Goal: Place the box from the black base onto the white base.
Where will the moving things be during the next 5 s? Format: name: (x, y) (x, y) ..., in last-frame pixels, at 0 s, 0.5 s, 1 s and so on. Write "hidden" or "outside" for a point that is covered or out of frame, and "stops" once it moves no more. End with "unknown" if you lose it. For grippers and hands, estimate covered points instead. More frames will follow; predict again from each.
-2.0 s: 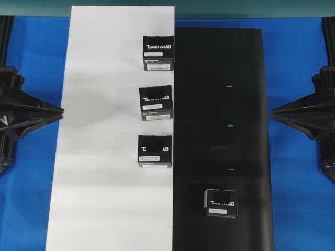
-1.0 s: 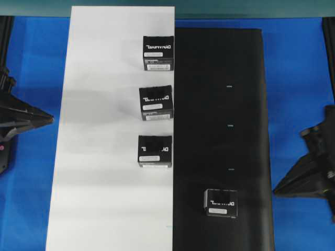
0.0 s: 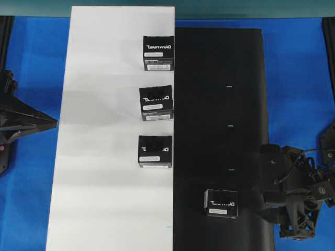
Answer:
black Dynamixel box: (221, 203) (221, 203) (221, 203) (221, 203) (221, 203) (218, 196) hidden hidden hidden hidden hidden
robot's right gripper: (261, 199) (249, 204) (242, 203) (227, 201) (225, 201) (224, 200) (215, 202) (176, 207) (157, 204) (159, 211) (159, 213)

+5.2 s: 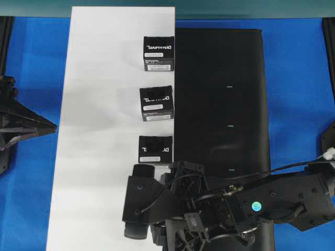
robot's left gripper: (42, 126) (42, 126) (41, 126) (36, 125) (8, 117) (6, 117) (5, 117) (4, 117) (8, 118) (7, 118) (5, 117)
robot's right gripper: (159, 213) (161, 212) (172, 209) (222, 178) (276, 118) (316, 102) (323, 104) (323, 102) (323, 104) (322, 111) (324, 112)

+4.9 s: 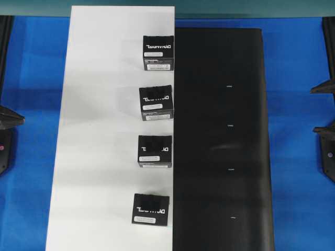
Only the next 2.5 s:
robot's left gripper: (5, 117) (6, 118) (8, 118) (18, 122) (16, 119) (12, 117)
robot's right gripper: (326, 111) (320, 116) stops

